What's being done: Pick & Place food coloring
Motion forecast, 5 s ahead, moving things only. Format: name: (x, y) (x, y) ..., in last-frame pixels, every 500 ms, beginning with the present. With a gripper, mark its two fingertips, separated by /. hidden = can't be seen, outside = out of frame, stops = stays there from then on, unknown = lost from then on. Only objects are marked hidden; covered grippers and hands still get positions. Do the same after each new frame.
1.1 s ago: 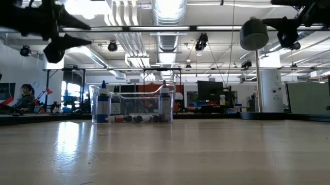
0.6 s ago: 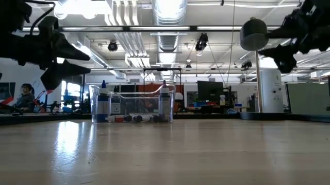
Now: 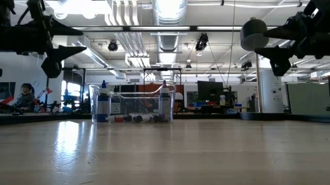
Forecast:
robot's left gripper: (85, 47)/(84, 36) (86, 57)/(87, 48) (86, 58)/(87, 49) (86, 59)/(87, 50) (83, 49)/(76, 44) (85, 51)/(80, 45) stops
robot's right gripper: (261, 36)/(254, 51) (262, 37)/(255, 52) (262, 37)/(255, 52) (262, 37)/(255, 52) (262, 37)/(255, 52) (262, 37)/(255, 52) (262, 37)/(255, 52) (262, 37)/(255, 52) (274, 32)/(260, 41) (276, 34)/(262, 44) (276, 34)/(262, 44)

